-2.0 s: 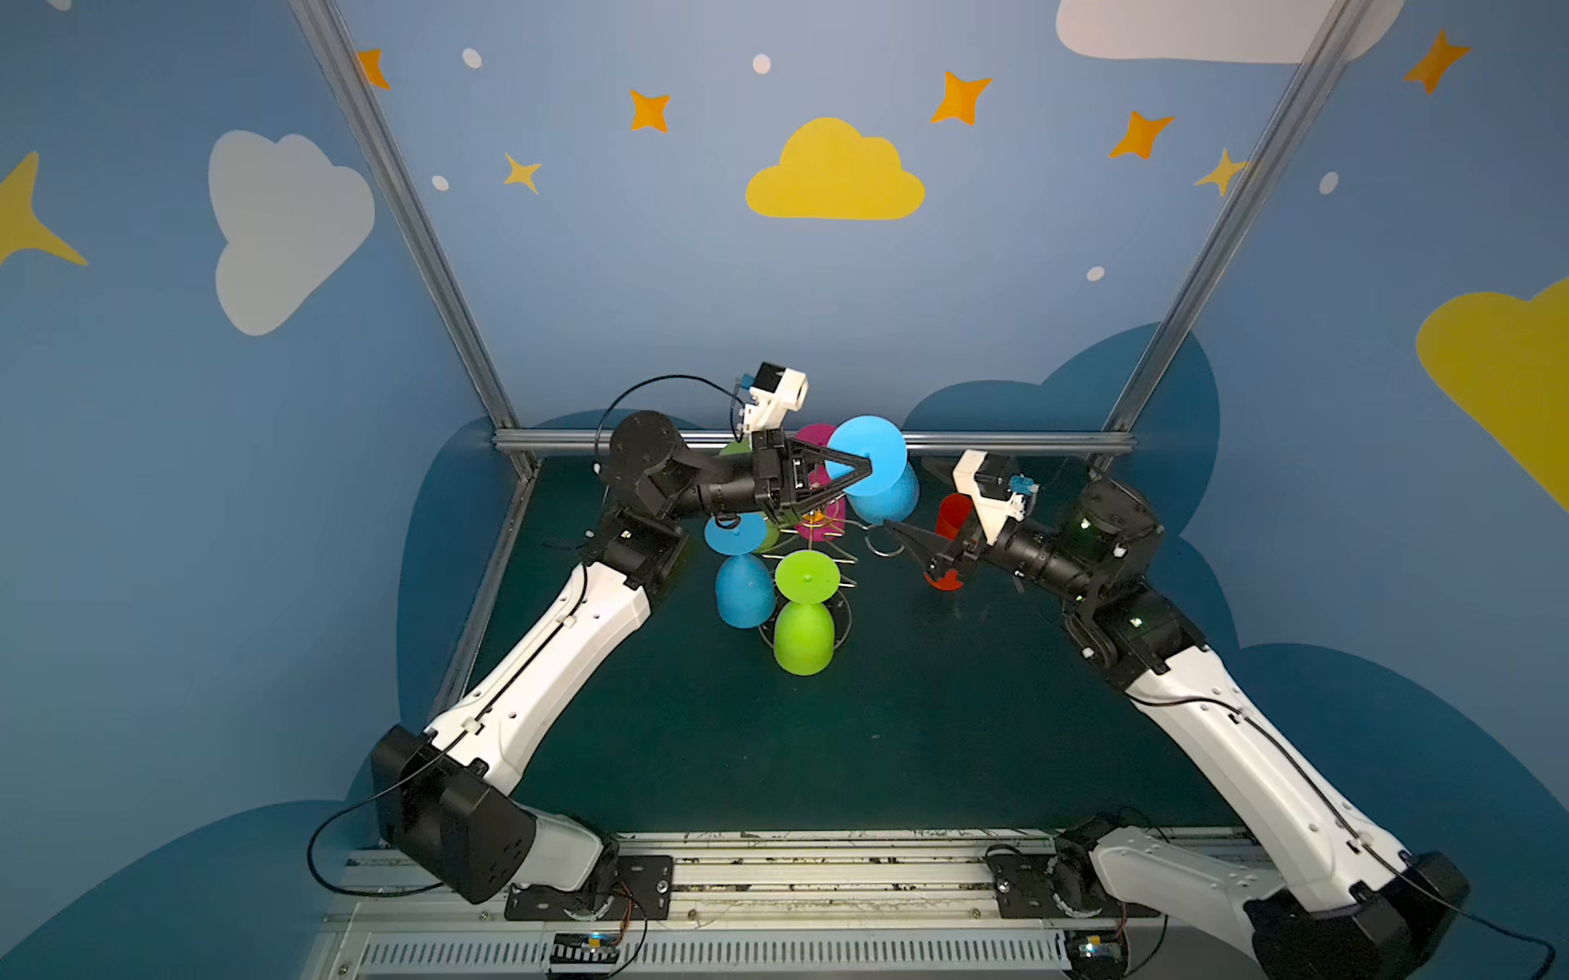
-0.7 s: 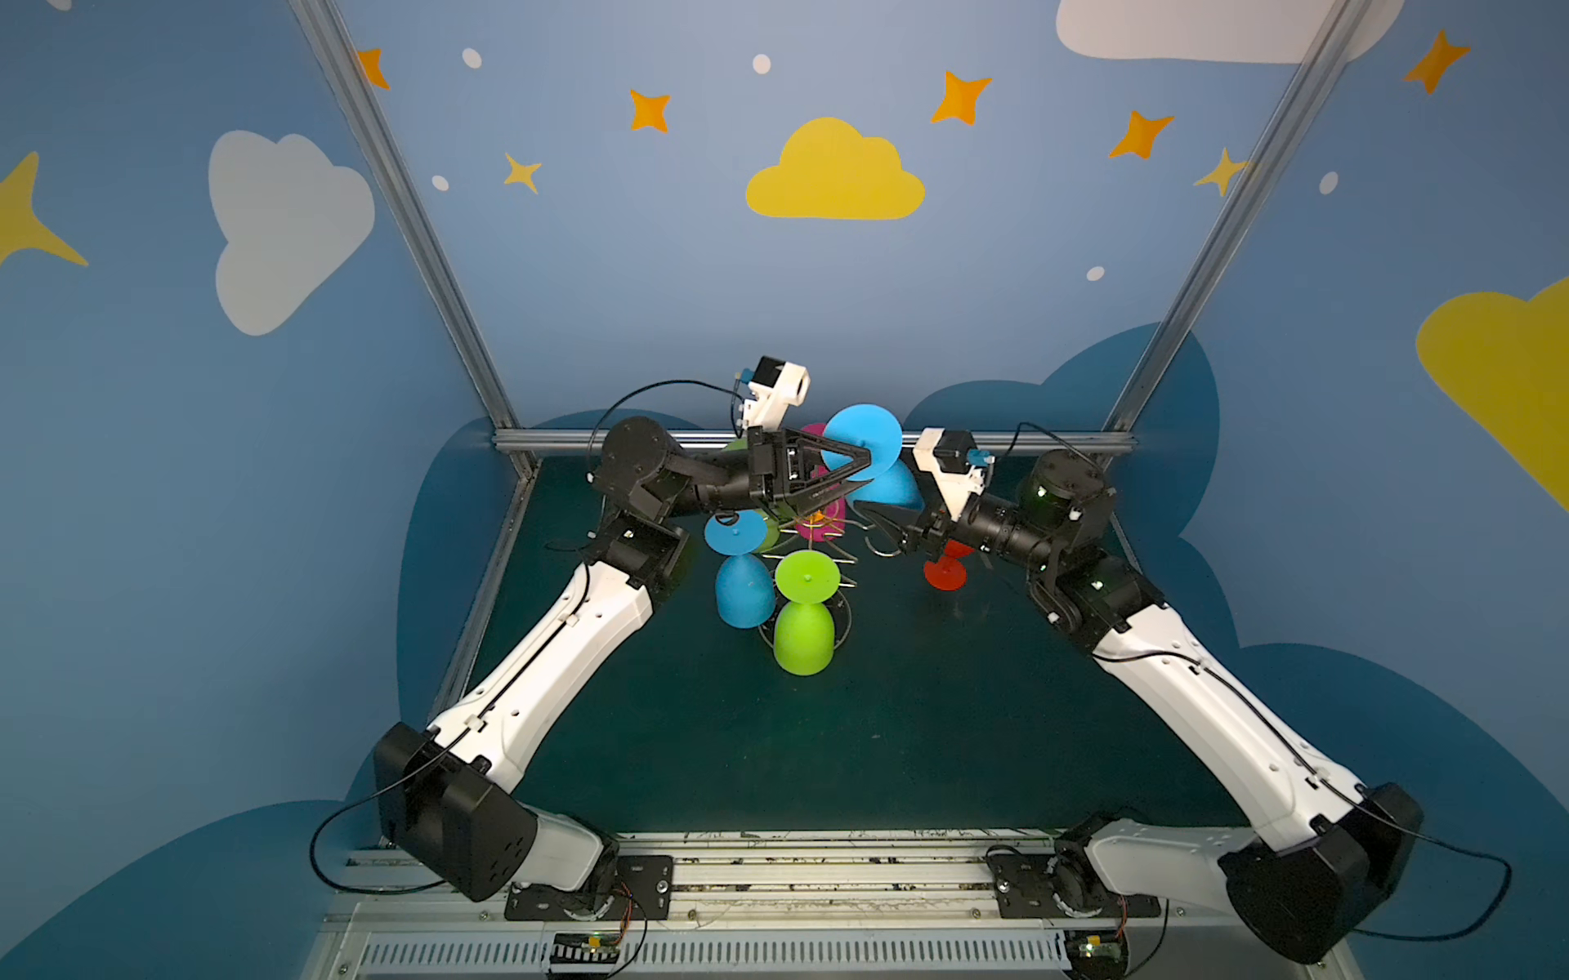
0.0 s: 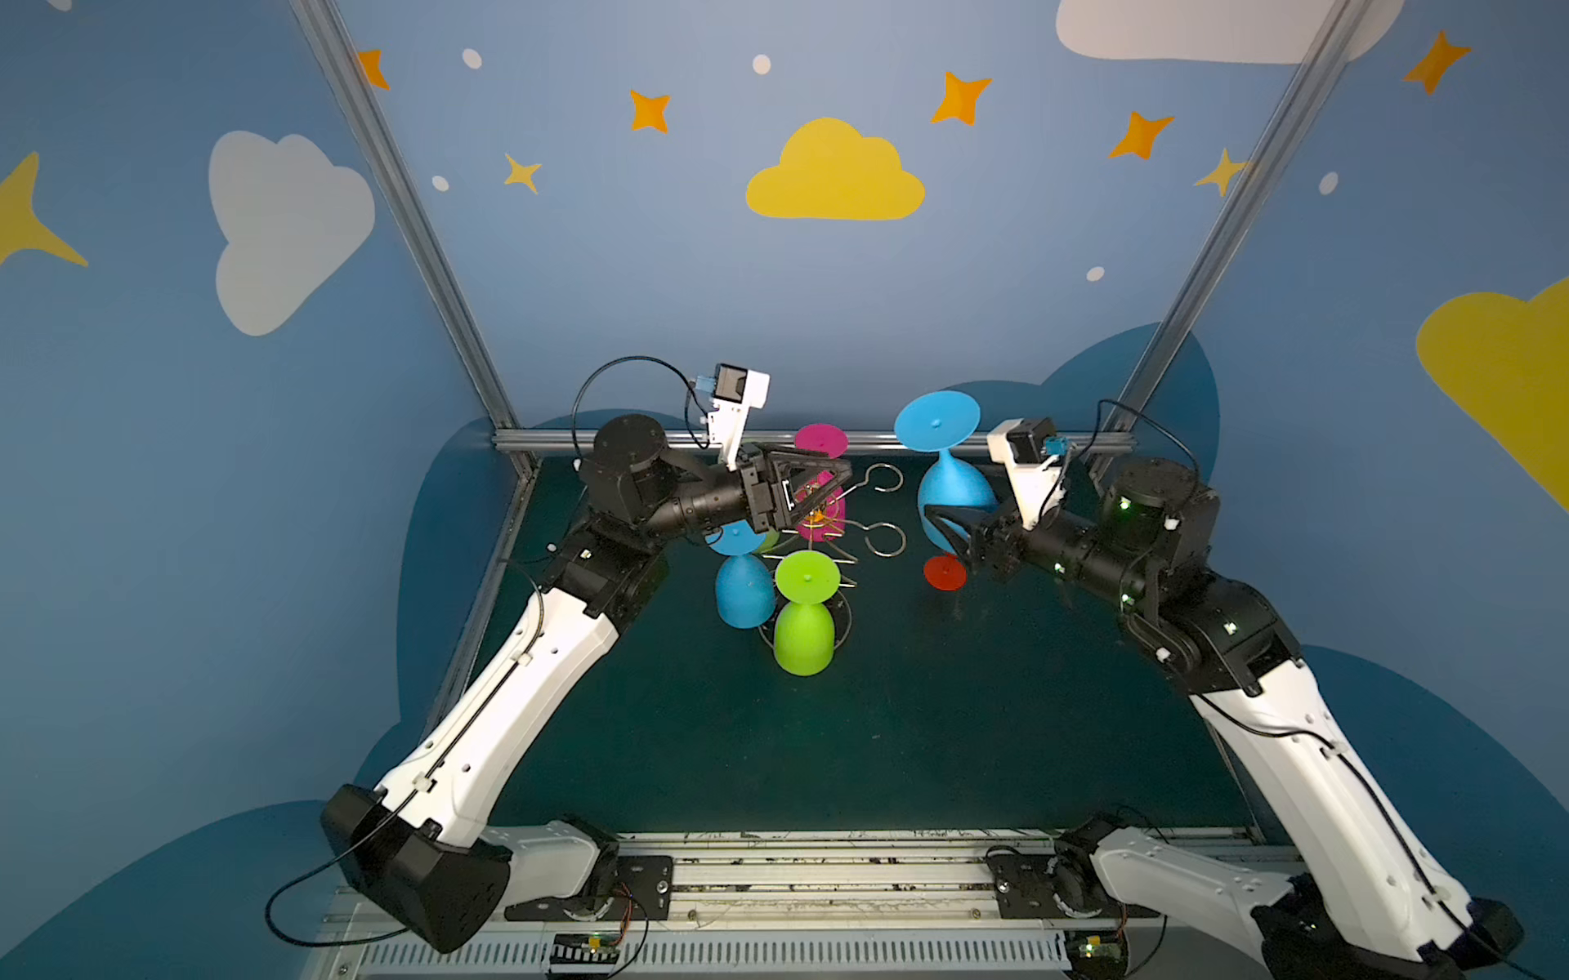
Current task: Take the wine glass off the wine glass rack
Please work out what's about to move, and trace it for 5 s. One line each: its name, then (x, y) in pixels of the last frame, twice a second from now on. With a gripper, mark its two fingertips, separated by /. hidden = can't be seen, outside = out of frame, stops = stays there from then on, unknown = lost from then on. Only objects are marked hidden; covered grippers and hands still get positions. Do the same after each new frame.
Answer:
blue plastic wine glass: (949, 473) (937, 510) (917, 529) (907, 539) (912, 534) (919, 522) (912, 495) (917, 497) (922, 500) (1028, 551) (1031, 634)
left gripper: (846, 463)/(846, 480) (829, 488)/(836, 510) (851, 488)/(856, 505) (860, 475)/(868, 492) (848, 463)/(858, 480) (829, 456)/(838, 468) (819, 451)/(831, 463) (823, 454)/(847, 472) (826, 458)/(863, 480) (738, 475)/(783, 474) (609, 479)/(687, 484)
right gripper: (927, 510)/(985, 497) (914, 534)/(966, 507) (895, 554)/(946, 524) (883, 556)/(934, 527) (887, 541)/(934, 507) (990, 488)/(1022, 463) (995, 517)/(1015, 510) (984, 524)/(1000, 508) (973, 532)/(985, 507) (1081, 582)/(1096, 564) (1068, 637)/(1075, 629)

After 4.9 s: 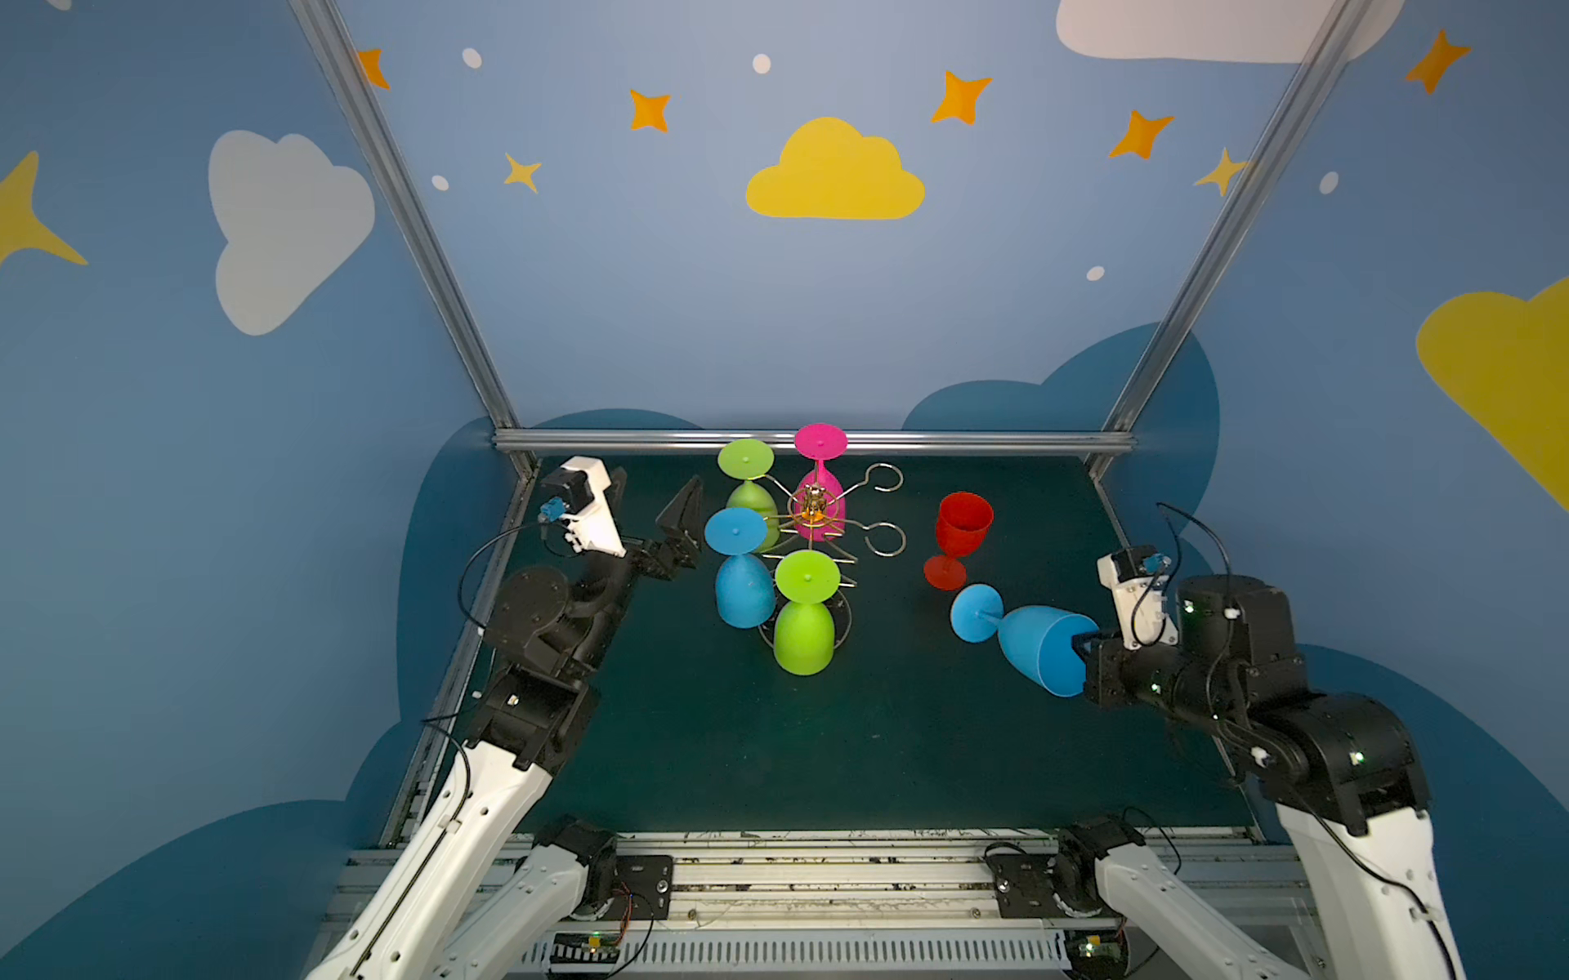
blue plastic wine glass: (1030, 639) (1035, 612) (1028, 590) (1022, 567) (1015, 544) stops
left gripper: (623, 473)/(699, 480) (557, 502)/(642, 497) (545, 507)/(633, 500) (534, 512)/(623, 502) (522, 517)/(613, 505) (522, 517)/(613, 505) (522, 517)/(613, 505) (532, 514)/(623, 504) (546, 510)/(635, 503) (555, 518)/(640, 513) (551, 520)/(636, 515)
right gripper: (1071, 644)/(1079, 637) (1054, 605)/(1062, 595) (1046, 577)/(1053, 568) (1038, 550)/(1045, 541) (1030, 522)/(1037, 514) (1030, 517)/(1037, 509) (1044, 504)/(1052, 491) (1014, 533)/(1028, 521) (937, 589)/(946, 579) (874, 606)/(882, 596) (838, 599)/(845, 589)

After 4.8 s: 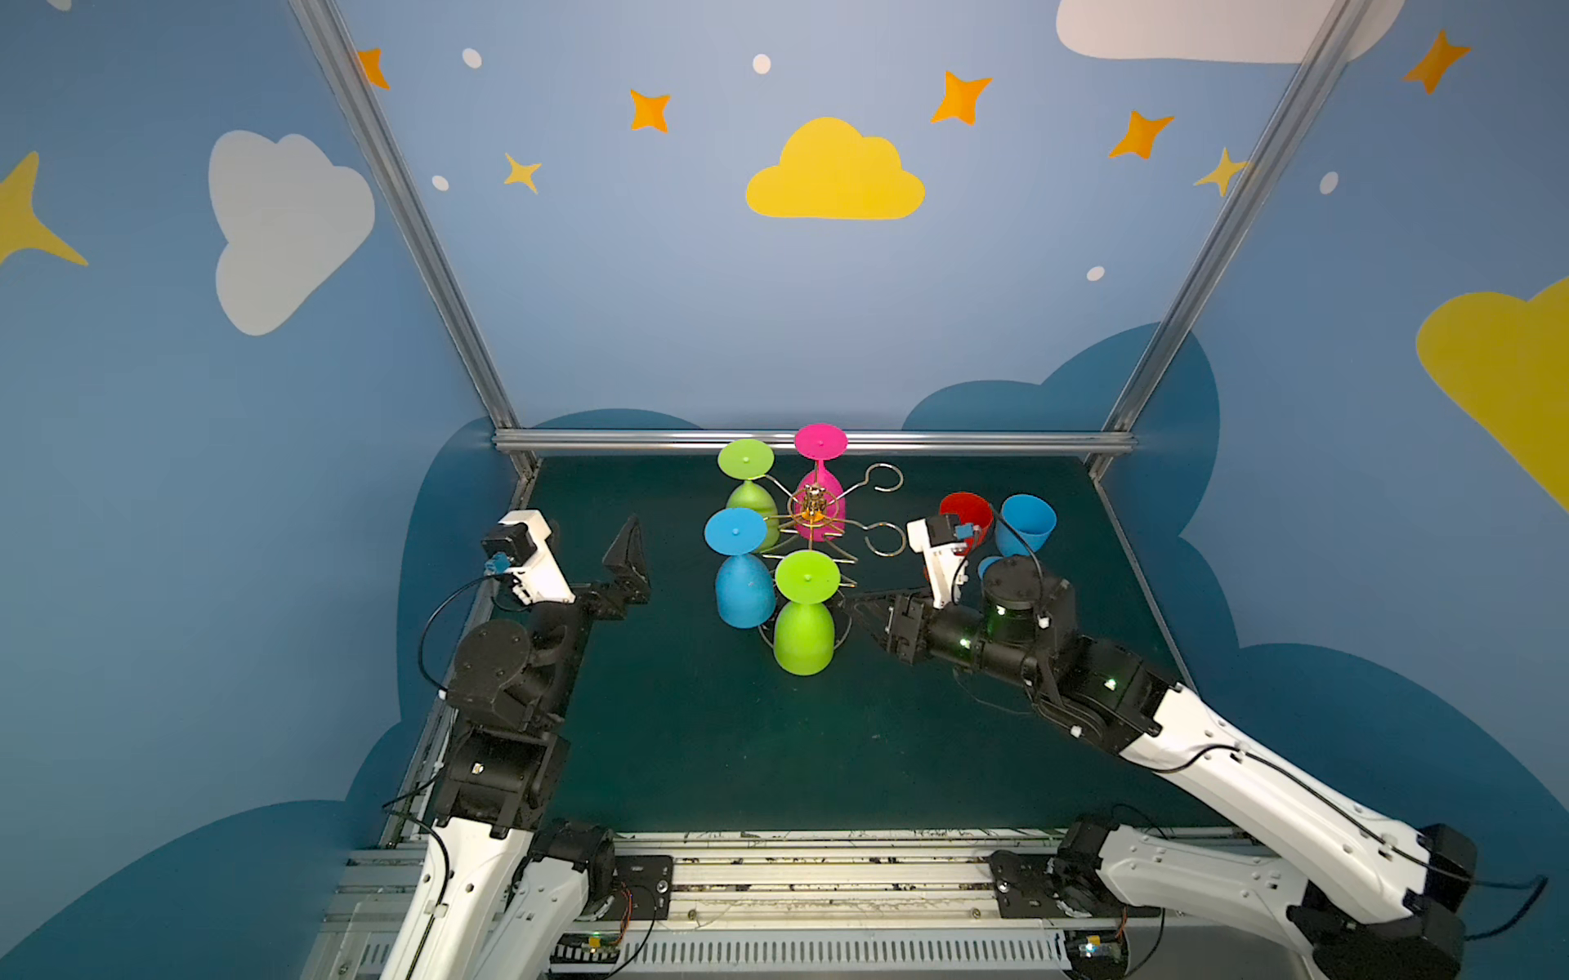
lime green plastic wine glass: (804, 612) (804, 612) (806, 611) (808, 594) (808, 581) (807, 577) (810, 577) (810, 574) (808, 571) (803, 567) (798, 562)
right gripper: (846, 603)/(856, 593) (827, 594)/(829, 582) (817, 585)/(817, 574) (819, 576)/(819, 566) (824, 569)/(824, 559) (828, 562)/(828, 553) (833, 560)/(833, 550) (834, 554)/(834, 544) (831, 550)/(831, 540) (825, 545)/(825, 535) (820, 540)/(820, 530)

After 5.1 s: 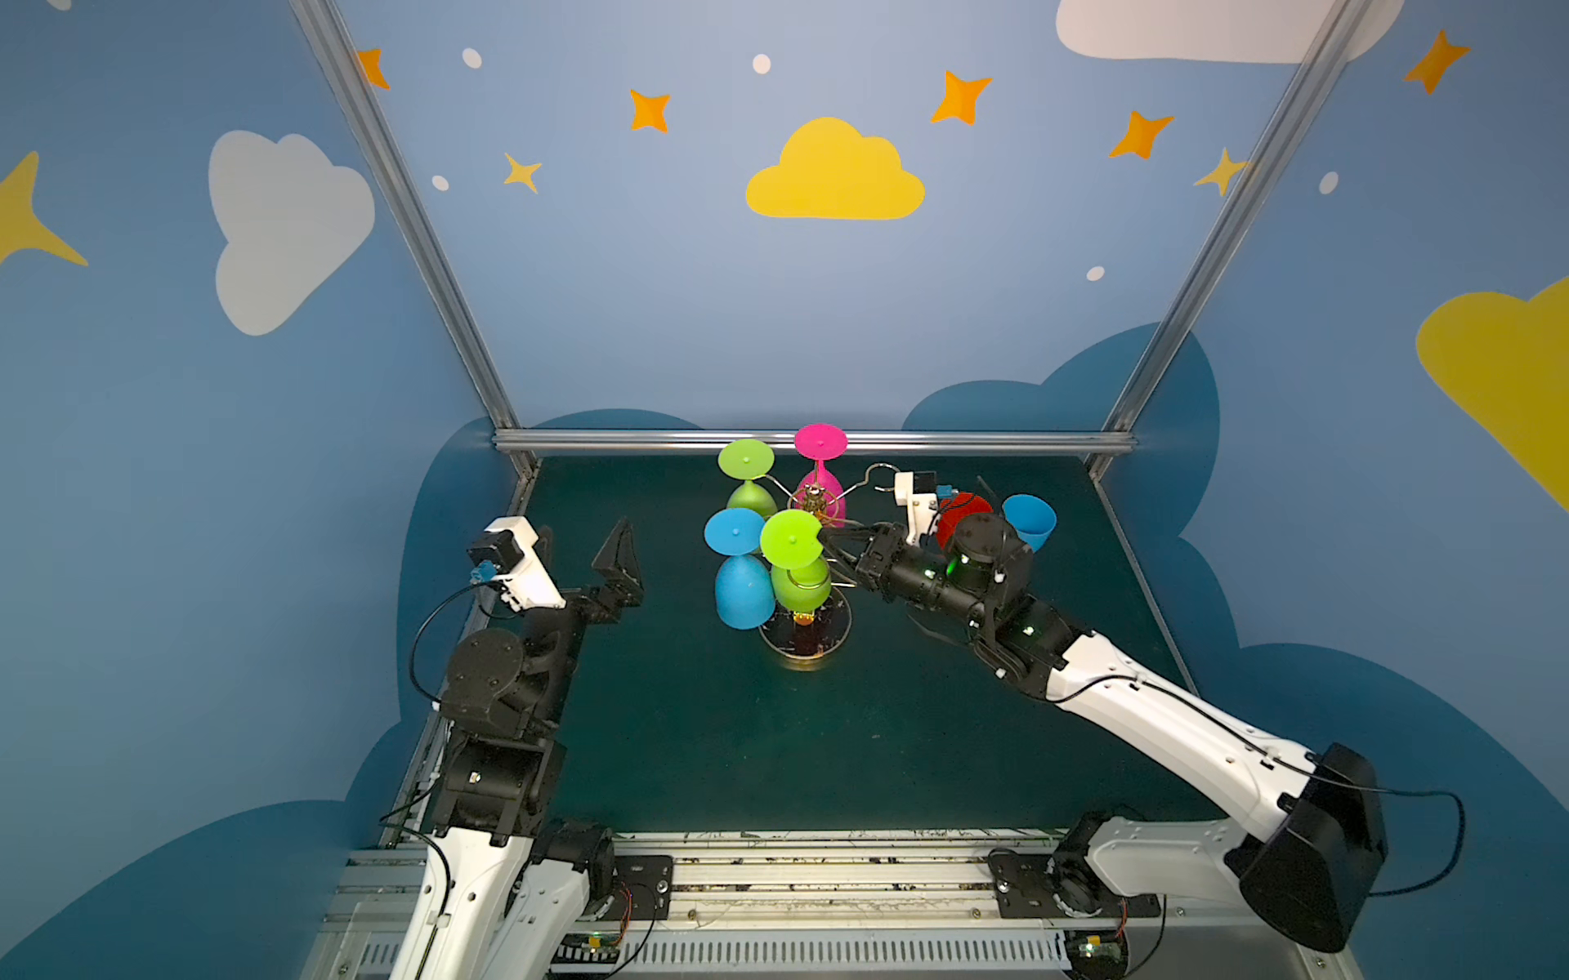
lime green plastic wine glass: (797, 561) (782, 578) (790, 595) (815, 615) (849, 614) (865, 597) (860, 588) (860, 588) (862, 585) stops
left gripper: (547, 524)/(625, 519) (547, 524)/(625, 519) (547, 524)/(625, 519) (549, 524)/(629, 519) (624, 497)/(683, 506) (736, 519)/(749, 534) (824, 561)/(824, 576) (851, 583)/(851, 593) (852, 580)/(852, 589) stops
right gripper: (819, 539)/(819, 529) (802, 556)/(802, 546) (810, 575)/(810, 565) (835, 596)/(835, 586) (870, 602)/(870, 592) (893, 589)/(893, 579) (890, 581)/(892, 571) (890, 581)/(892, 571) (892, 577)/(894, 567) (895, 577)/(897, 567) (922, 582)/(935, 564)

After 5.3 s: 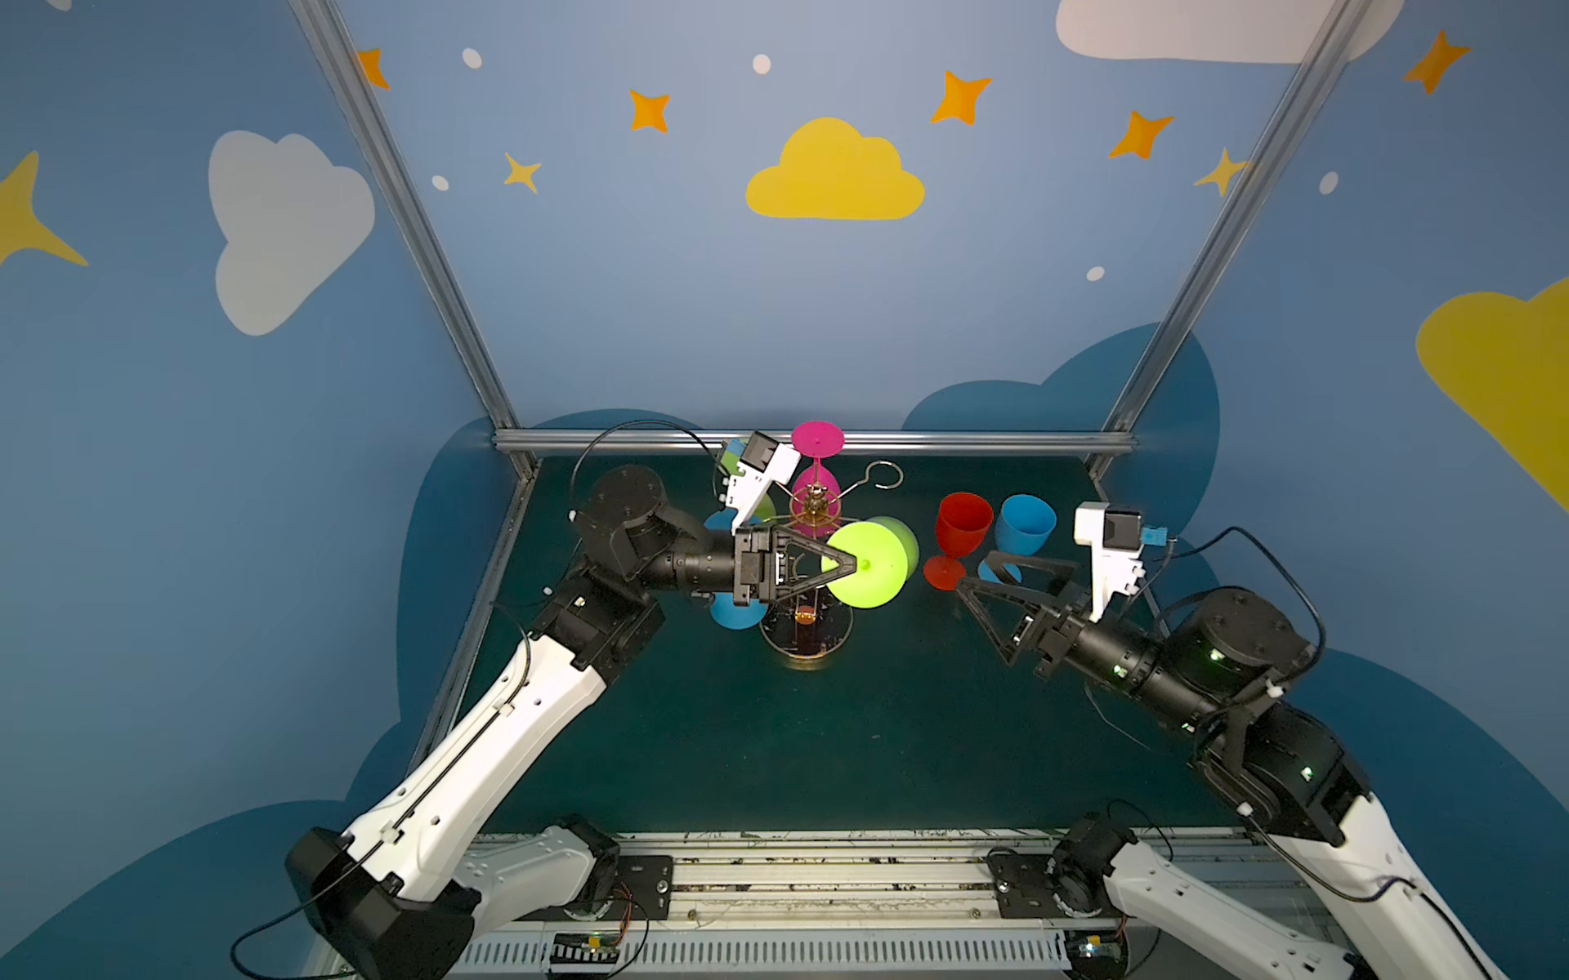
lime green plastic wine glass: (870, 561) (870, 551) (870, 541) (870, 532) (889, 513) (907, 495) (910, 490) (902, 495) (873, 505) (870, 511) (868, 519)
left gripper: (856, 559)/(856, 568) (854, 547)/(854, 557) (852, 536)/(852, 546) (851, 524)/(851, 534) (822, 506)/(832, 523) (793, 488)/(814, 512) (787, 478)/(811, 503) (794, 475)/(819, 497) (807, 483)/(824, 505) (797, 482)/(812, 500) (788, 481)/(799, 494)
right gripper: (959, 588)/(988, 556) (927, 584)/(965, 546) (896, 580)/(942, 537) (865, 576)/(919, 527) (877, 560)/(933, 513) (888, 545)/(946, 500) (893, 543)/(948, 499) (895, 549)/(944, 507) (873, 561)/(919, 517) (881, 547)/(924, 504) (890, 532)/(930, 489)

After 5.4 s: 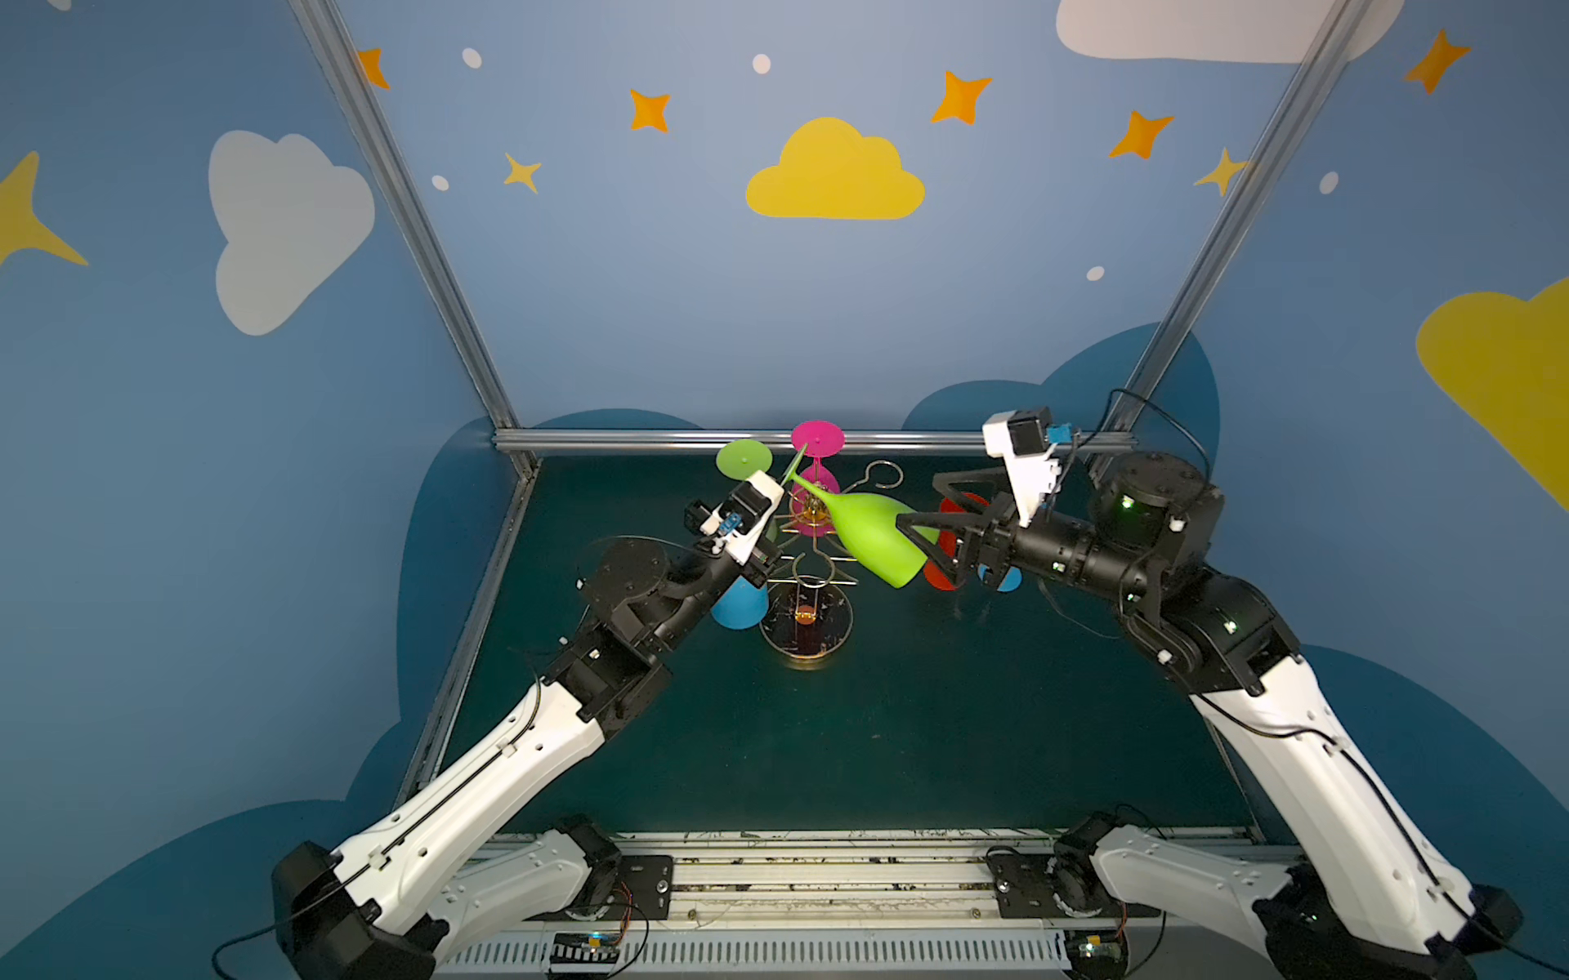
lime green plastic wine glass: (865, 524) (875, 528) (883, 528) (892, 516) (953, 535) (1036, 601) (1052, 636) (1082, 604) (1082, 565) (1077, 555) (1074, 554)
left gripper: (780, 480)/(789, 490) (781, 480)/(790, 490) (786, 480)/(796, 490) (776, 475)/(805, 492) (716, 474)/(776, 497) (615, 489)/(695, 501) (556, 508)/(645, 503) (536, 510)/(627, 505) stops
right gripper: (897, 519)/(934, 478) (949, 529)/(980, 497) (948, 538)/(966, 511) (946, 532)/(957, 508) (1005, 551)/(1016, 537) (1081, 605)/(1091, 598) (1077, 628)/(1082, 616) (1098, 593)/(1106, 584) (1097, 551)/(1104, 541) (1092, 535)/(1100, 525) (1091, 532)/(1098, 522)

